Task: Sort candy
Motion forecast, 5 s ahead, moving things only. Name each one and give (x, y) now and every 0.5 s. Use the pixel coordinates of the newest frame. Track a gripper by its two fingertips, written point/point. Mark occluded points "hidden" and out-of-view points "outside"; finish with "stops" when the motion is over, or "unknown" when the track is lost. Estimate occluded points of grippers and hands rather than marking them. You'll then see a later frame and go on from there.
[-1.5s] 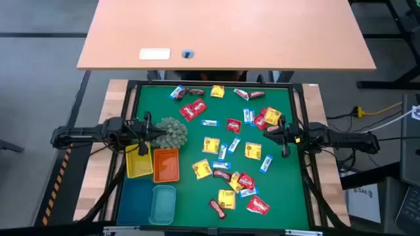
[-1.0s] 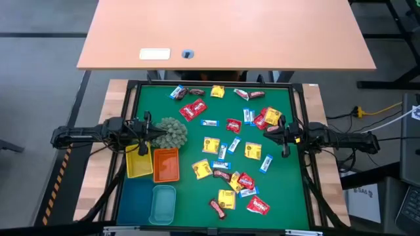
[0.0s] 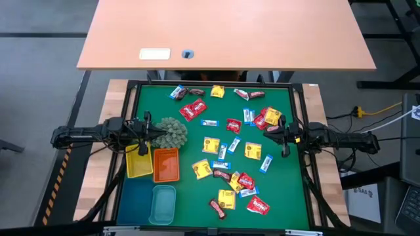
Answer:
yellow candy packet: (272, 116) (272, 116) (272, 116) (272, 116) (272, 116) (273, 118) (272, 120) (274, 124) (268, 127) (245, 130) (219, 134)
brown candy bar: (274, 129) (274, 129) (274, 129) (274, 129) (274, 129) (274, 130) (274, 131) (274, 135) (273, 139) stops
robot's left gripper: (166, 133)/(166, 134) (166, 133)/(166, 133) (166, 133)/(166, 133) (166, 133)/(166, 133) (166, 133)/(166, 133) (166, 133)/(166, 133) (166, 133)/(166, 133) (166, 133)/(166, 133) (165, 131)/(165, 132) (164, 124)/(164, 128) (164, 123)/(164, 127)
robot's right gripper: (263, 134)/(263, 134) (264, 133)/(264, 133) (271, 119)/(273, 110) (276, 101)/(284, 95) (270, 107)/(277, 101) (271, 116)/(276, 110) (271, 118)/(273, 114) (275, 120)/(275, 120) (271, 124)/(271, 124) (251, 115)/(251, 115) (223, 121)/(223, 121)

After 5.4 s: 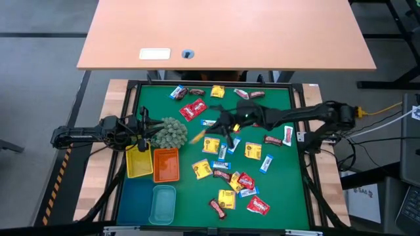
yellow candy packet: (198, 136) (180, 149) (171, 155) (172, 161) stops
yellow candy packet: (211, 146) (211, 146) (211, 146) (211, 146) (211, 146) (211, 146) (211, 146) (211, 146) (212, 146) (209, 147) (198, 149)
robot's right gripper: (203, 134)/(203, 134) (183, 146)/(183, 146) (174, 150)/(174, 150) (175, 152)/(174, 148) (189, 154)/(188, 149) (207, 148)/(207, 139) (213, 150)/(213, 139) (215, 152)/(214, 142) (216, 152)/(215, 143) (212, 150)/(211, 144) (206, 151)/(205, 145)

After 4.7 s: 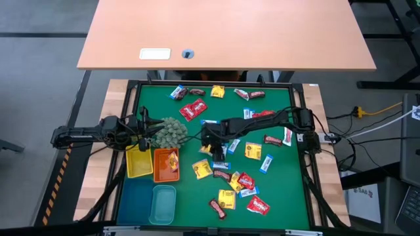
yellow candy packet: (207, 147) (192, 150) (176, 152) (169, 159) (171, 161) (168, 163) stops
robot's right gripper: (209, 151)/(209, 145) (201, 153)/(200, 147) (179, 157)/(177, 150) (168, 166)/(166, 159) (167, 164)/(165, 154) (173, 163)/(171, 149) (198, 169)/(195, 156) (204, 175)/(200, 163) (204, 173)/(201, 161) (204, 174)/(201, 162) (203, 173)/(201, 165)

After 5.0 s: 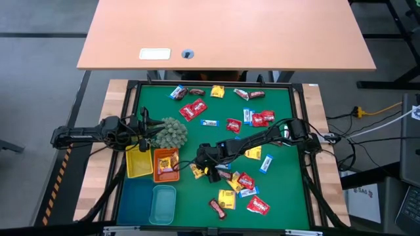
yellow candy packet: (199, 170) (191, 170) (183, 171) (170, 171) (166, 170) stops
robot's right gripper: (203, 173)/(201, 165) (199, 173)/(198, 167) (186, 172)/(184, 165) (170, 171)/(169, 164) (168, 168)/(167, 159) (179, 167)/(177, 153) (222, 161)/(218, 149) (238, 151)/(234, 140) (240, 146)/(237, 136) (241, 148)/(238, 139) (240, 145)/(239, 142)

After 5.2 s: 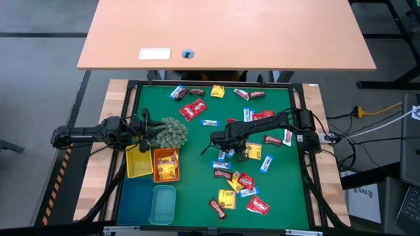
blue and white candy bar: (232, 150) (226, 155) (205, 150) (186, 146) (180, 143) (179, 143) (179, 143) (179, 144) (179, 144) (178, 143) (165, 145)
robot's left gripper: (165, 125)/(165, 130) (164, 129)/(163, 135) (162, 132)/(161, 141) (159, 135)/(157, 144) (162, 136)/(161, 146) (168, 137)/(166, 147) (178, 141)/(175, 150) (177, 143)/(176, 147) (177, 144)/(176, 146) (178, 142)/(177, 143) (176, 149)/(176, 150)
robot's right gripper: (240, 147)/(239, 146) (233, 155)/(233, 155) (206, 150)/(206, 150) (186, 146)/(186, 146) (181, 145)/(181, 145) (181, 145)/(181, 145) (181, 146)/(182, 146) (182, 146)/(182, 146) (181, 147)/(181, 145) (190, 149)/(191, 141) (210, 149)/(211, 141)

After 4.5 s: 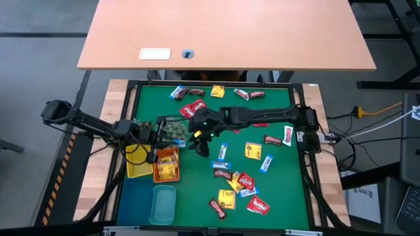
blue and white candy bar: (178, 143) (165, 145) (152, 148) (140, 150) (140, 154) (141, 158) (142, 161) stops
robot's left gripper: (178, 142)/(177, 143) (176, 149)/(176, 150) (156, 144)/(156, 145) (141, 151)/(141, 153) (143, 151)/(144, 155) (146, 150)/(147, 155) stops
robot's right gripper: (190, 149)/(191, 141) (210, 149)/(211, 141) (211, 148)/(211, 140) (214, 148)/(215, 141) (213, 159)/(213, 150) (226, 167)/(226, 159) (229, 179)/(230, 171) (227, 179)/(227, 171) (227, 175)/(227, 174) (221, 177)/(221, 177) (219, 178)/(219, 178)

